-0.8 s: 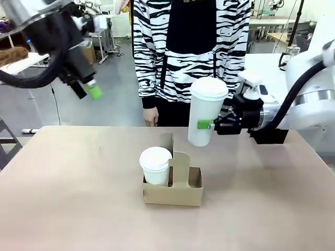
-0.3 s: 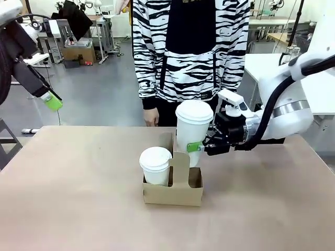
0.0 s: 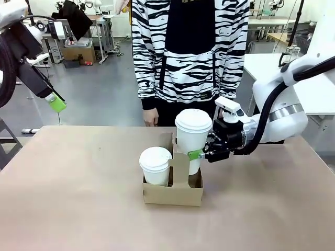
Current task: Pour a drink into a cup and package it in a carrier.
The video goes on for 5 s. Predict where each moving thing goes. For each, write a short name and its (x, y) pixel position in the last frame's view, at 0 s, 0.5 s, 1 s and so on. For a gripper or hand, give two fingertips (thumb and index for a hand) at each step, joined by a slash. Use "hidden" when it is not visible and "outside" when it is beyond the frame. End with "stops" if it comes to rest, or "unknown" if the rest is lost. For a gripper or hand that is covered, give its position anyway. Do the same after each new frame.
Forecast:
white lidded paper cup: (192, 142) (193, 151) (193, 158) (193, 161) (193, 164) (192, 167) (191, 170) stops
robot's right gripper: (177, 142)/(189, 155) (178, 151)/(190, 164) (179, 159)/(192, 173) (178, 163)/(191, 177) (178, 167)/(191, 182) (181, 164)/(196, 181) (194, 154)/(207, 170) (233, 131)/(243, 140) (284, 128)/(284, 135) (289, 130)/(287, 137) (288, 129)/(286, 136)

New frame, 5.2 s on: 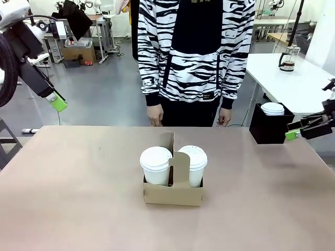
white lidded paper cup: (191, 170) (191, 170) (191, 170) (194, 158) (202, 129) (209, 99) (225, 80) (244, 70) (274, 64) (287, 63) (293, 63)
white lidded paper cup: (157, 172) (157, 172) (157, 172) (165, 160) (186, 132) (206, 103) (232, 83) (260, 71) (291, 61) hidden hidden
brown cardboard cup carrier: (173, 177) (173, 177) (173, 177) (179, 165) (193, 136) (207, 106) (229, 86) (252, 74) (282, 65) (293, 64) (298, 63)
hand on the left: (161, 121)/(159, 126) (170, 111)/(170, 117) (175, 124)/(171, 132) (183, 138)/(178, 143) (197, 109)/(195, 112) (210, 79)/(213, 81) (230, 63)/(234, 65) (253, 52)/(257, 53) (287, 44)/(291, 45) (300, 45)/(304, 45) (271, 72)/(270, 74)
hand on the right: (219, 123)/(220, 127) (221, 122)/(220, 125) (223, 117)/(222, 120) (224, 112)/(222, 116) outside outside outside outside outside outside outside

